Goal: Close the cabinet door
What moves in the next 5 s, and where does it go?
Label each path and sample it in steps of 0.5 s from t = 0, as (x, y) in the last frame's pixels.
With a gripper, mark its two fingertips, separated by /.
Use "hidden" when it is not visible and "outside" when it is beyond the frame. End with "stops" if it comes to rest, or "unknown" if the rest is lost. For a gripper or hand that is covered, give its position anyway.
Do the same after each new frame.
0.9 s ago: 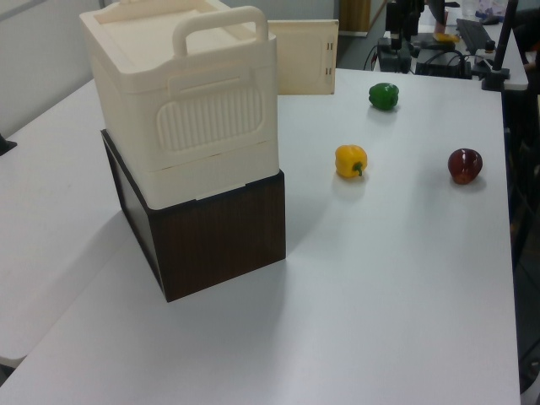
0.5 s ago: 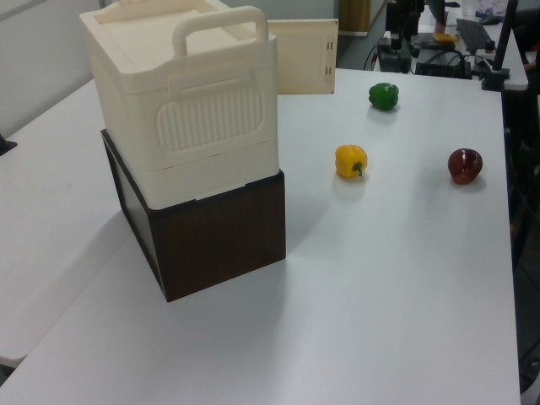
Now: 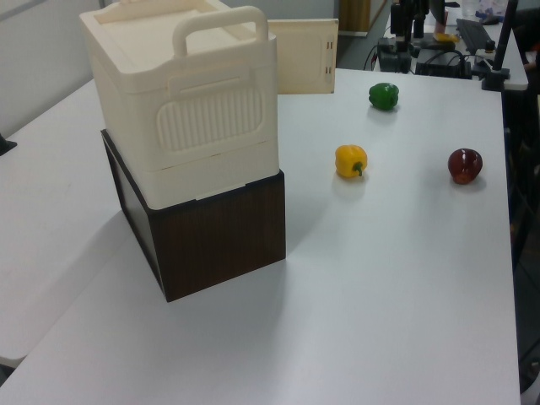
cream cabinet door: (277, 57) (277, 57) (277, 57) (277, 56) (277, 56) (277, 56) (277, 56) (277, 58) (276, 61) (272, 65) (266, 70)
gripper: (419, 41)/(403, 54) (421, 42)/(406, 55) (418, 50)/(410, 57) (414, 54)/(414, 54) (393, 51)/(393, 51) (357, 42)/(357, 42) (333, 36)/(333, 36) (318, 45)/(318, 45) (307, 52)/(308, 53) (299, 60)/(300, 60) (292, 69)/(292, 69)

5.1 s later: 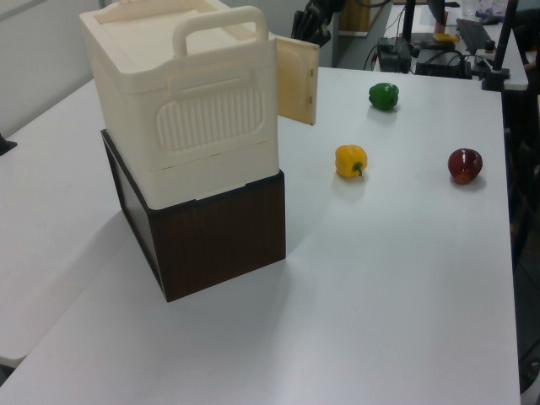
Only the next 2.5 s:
cream cabinet door: (265, 71) (250, 77) (243, 78) stops
gripper: (291, 70)/(291, 70) (268, 77)/(268, 77) (258, 95)/(258, 95) (265, 98)/(265, 98) (341, 88)/(341, 88) (381, 67)/(371, 74)

